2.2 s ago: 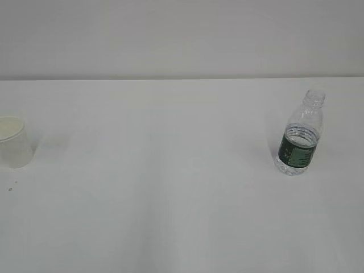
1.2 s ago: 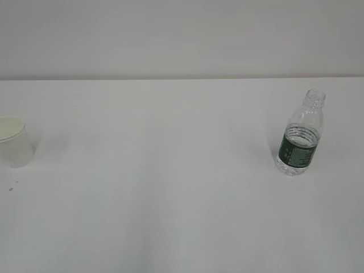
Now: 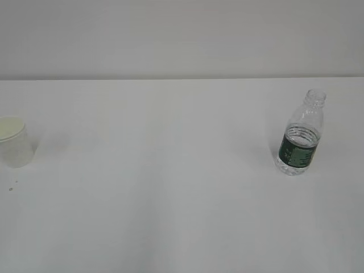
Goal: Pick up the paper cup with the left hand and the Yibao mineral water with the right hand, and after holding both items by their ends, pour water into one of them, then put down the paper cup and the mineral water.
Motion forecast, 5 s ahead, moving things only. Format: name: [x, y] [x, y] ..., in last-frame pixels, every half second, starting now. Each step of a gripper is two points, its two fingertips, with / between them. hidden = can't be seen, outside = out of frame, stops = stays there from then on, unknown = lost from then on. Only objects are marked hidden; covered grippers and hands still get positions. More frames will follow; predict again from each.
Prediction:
robot's right gripper: outside outside outside outside outside outside outside outside [352, 201]/outside [350, 194]/outside [357, 178]/outside

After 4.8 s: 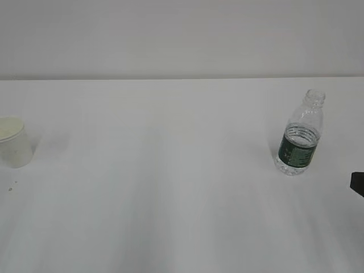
robot's right gripper: [355, 182]/outside [327, 194]/[359, 193] [321, 178]/[352, 174] [322, 187]/[353, 182] [316, 189]/[346, 183] [305, 209]/[333, 203] [319, 203]/[348, 200] [316, 199]/[350, 197] [308, 190]/[349, 187] [306, 183]/[345, 180] [306, 183]/[344, 180]

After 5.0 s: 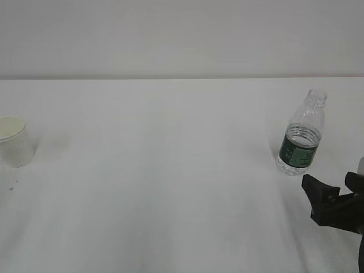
robot's left gripper: outside outside/[3, 196] outside/[15, 210] outside outside outside outside outside stops
robot's right gripper: [306, 183]/[344, 180] [306, 183]/[342, 180] [305, 183]/[340, 180] [305, 183]/[340, 180] [305, 183]/[340, 181] [300, 187]/[334, 183] [304, 187]/[338, 180] [302, 175]/[337, 169] [296, 179]/[330, 174] [292, 176]/[325, 172] [285, 176]/[318, 171]

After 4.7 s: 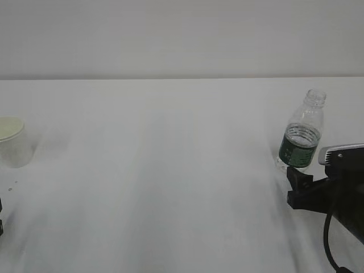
robot's right gripper: [291, 174]/[324, 170] [287, 177]/[319, 173] [294, 172]/[324, 167] [304, 170]/[331, 165] [300, 160]/[321, 154] [302, 159]/[324, 153] [300, 166]/[321, 160] [297, 171]/[319, 165] [296, 162]/[318, 156] [290, 158]/[312, 150] [288, 154]/[309, 146]

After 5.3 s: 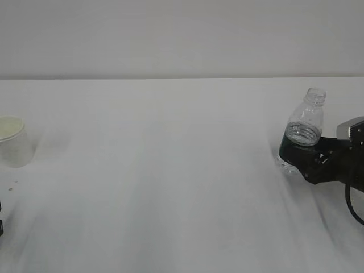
clear water bottle with green label: [301, 134] [297, 133] [295, 133] [295, 133] [294, 133] [293, 134] [293, 134] [293, 133] [294, 133] stops
robot's left gripper: outside outside outside outside outside outside/[2, 202] outside/[3, 202] outside/[3, 202] outside/[6, 202] stops
robot's right gripper: [287, 152]/[308, 143] [280, 156]/[299, 146] [278, 155]/[296, 146] [276, 156]/[297, 146] [276, 154]/[298, 144] [266, 151]/[287, 140] [267, 156]/[286, 145] [268, 155]/[286, 145] [269, 153]/[285, 145] [269, 152]/[285, 145] [270, 150]/[285, 143]

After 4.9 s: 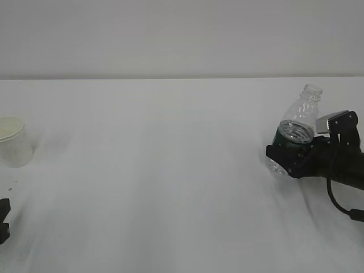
clear water bottle with green label: [294, 131] [296, 122] [296, 115] [296, 108] [296, 102] [295, 104] [293, 106] [292, 108] stops
robot's left gripper: outside/[6, 202] outside/[7, 203] outside/[7, 203] outside/[10, 196] outside/[16, 203] outside/[13, 203] outside/[10, 202] outside/[15, 198] outside/[12, 200] outside/[14, 187] outside/[27, 180]
robot's right gripper: [269, 152]/[284, 145] [271, 144]/[286, 135] [268, 138]/[282, 128] [266, 135]/[279, 124] [266, 132]/[278, 120] [264, 140]/[274, 127] [262, 141]/[270, 128] stops

